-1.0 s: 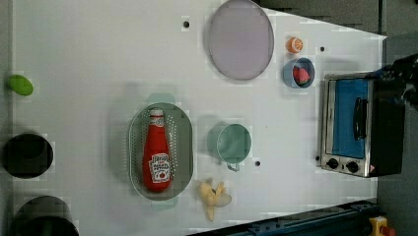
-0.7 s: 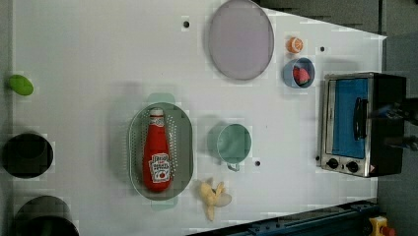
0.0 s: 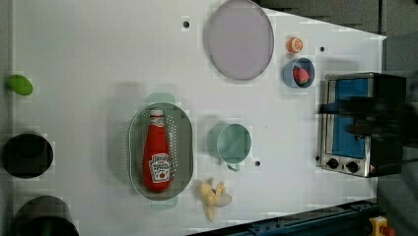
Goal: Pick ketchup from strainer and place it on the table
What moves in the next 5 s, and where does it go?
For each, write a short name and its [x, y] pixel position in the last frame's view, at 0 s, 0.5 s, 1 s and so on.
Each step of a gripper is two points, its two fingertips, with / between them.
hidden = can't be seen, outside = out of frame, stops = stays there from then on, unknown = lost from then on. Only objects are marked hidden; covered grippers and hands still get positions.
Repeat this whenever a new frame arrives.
red ketchup bottle: [157, 155] [157, 155] [157, 155] [157, 155] [157, 155] [157, 157] [158, 167] [193, 151] [232, 132] [275, 112] [326, 93]
green oval strainer: [161, 151] [161, 151] [161, 151] [161, 151] [161, 151] [162, 152] [163, 158] stops
black robot gripper: [318, 109]/[347, 129] [210, 159]/[230, 167] [163, 179]/[182, 191] [154, 170]/[177, 181] [144, 162]/[172, 170] [143, 162]/[169, 168] [145, 170]/[171, 175] [181, 151]/[206, 159] [219, 131]/[245, 141] [263, 108]/[289, 121] [316, 88]/[341, 102]

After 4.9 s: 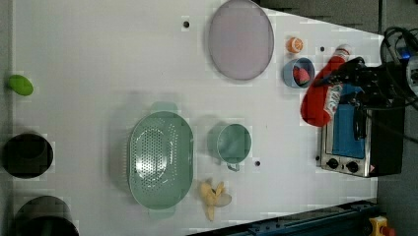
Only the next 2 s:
red ketchup bottle: [325, 89] [329, 105] [308, 114] [288, 124] [277, 128]
black robot gripper: [314, 84]/[340, 99] [321, 99]/[343, 112] [306, 104]/[326, 118] [291, 109]/[308, 125] [283, 112]/[298, 128]

